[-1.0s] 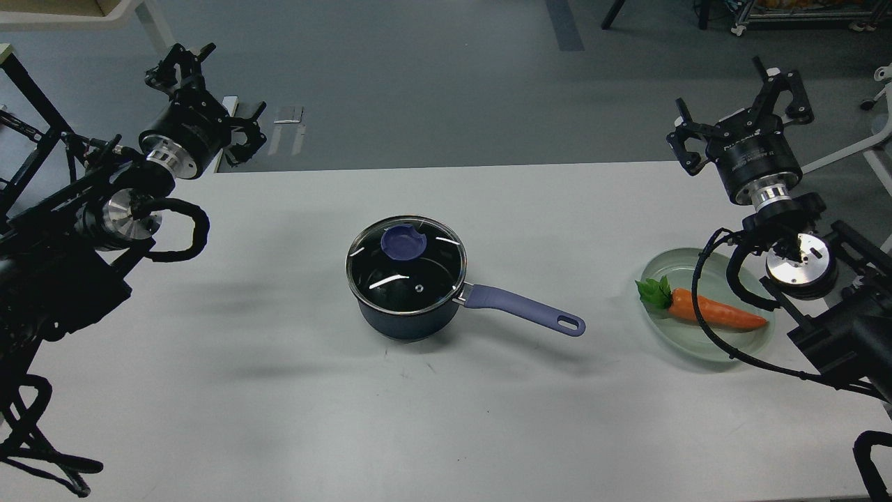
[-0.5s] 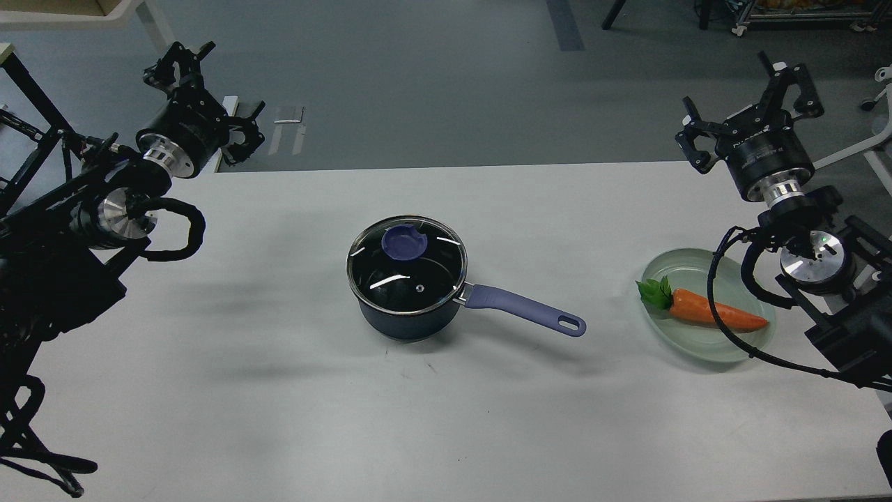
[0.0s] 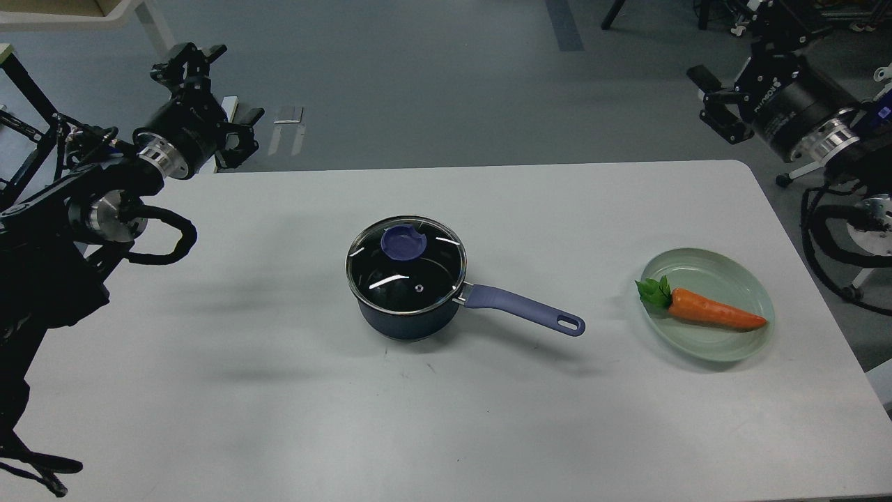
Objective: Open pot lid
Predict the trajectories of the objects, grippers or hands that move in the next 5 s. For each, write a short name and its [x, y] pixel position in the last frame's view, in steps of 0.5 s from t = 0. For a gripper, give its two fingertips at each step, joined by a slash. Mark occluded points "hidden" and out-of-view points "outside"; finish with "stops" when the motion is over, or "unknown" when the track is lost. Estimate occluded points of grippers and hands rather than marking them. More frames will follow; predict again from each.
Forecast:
robot's left gripper: [225, 49]/[260, 107] [219, 45]/[246, 106] [224, 44]/[247, 106] [219, 45]/[242, 106] [236, 49]/[256, 111] [347, 76]/[334, 124] [450, 193]/[411, 168] [432, 255]/[400, 214] [421, 258]/[390, 219] [420, 252]/[395, 221] [424, 251]/[409, 232]
robot's right gripper: outside/[684, 62] [527, 166]/[565, 156] [508, 316]/[529, 277] [497, 326]/[509, 300] [501, 322]/[508, 307] stops

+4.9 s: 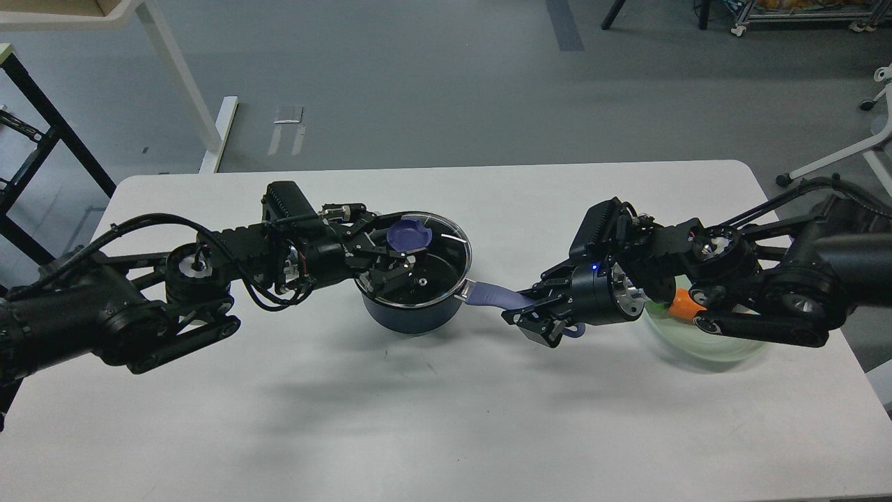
glass lid with purple knob: [413, 259] [406, 231] [270, 261] [200, 327] [189, 326] [187, 318] stops
robot's left gripper: [424, 251]/[407, 230] [422, 223]/[408, 204] [265, 243]/[250, 224] [198, 330]/[180, 313] [198, 331]/[164, 300] [185, 208]/[135, 189] [194, 65]/[167, 97] [192, 16]/[214, 75] [209, 49]/[247, 103] [201, 70]/[242, 120] [209, 64]/[254, 113]
robot's right gripper: [502, 318]/[506, 309] [503, 321]/[507, 312] [506, 319]/[511, 310] [506, 318]/[511, 309] [505, 320]/[511, 310] [490, 311]/[519, 272] [542, 108]/[582, 107] outside/[706, 26] [790, 15]/[734, 71] [748, 60]/[684, 101] [733, 77]/[667, 112]

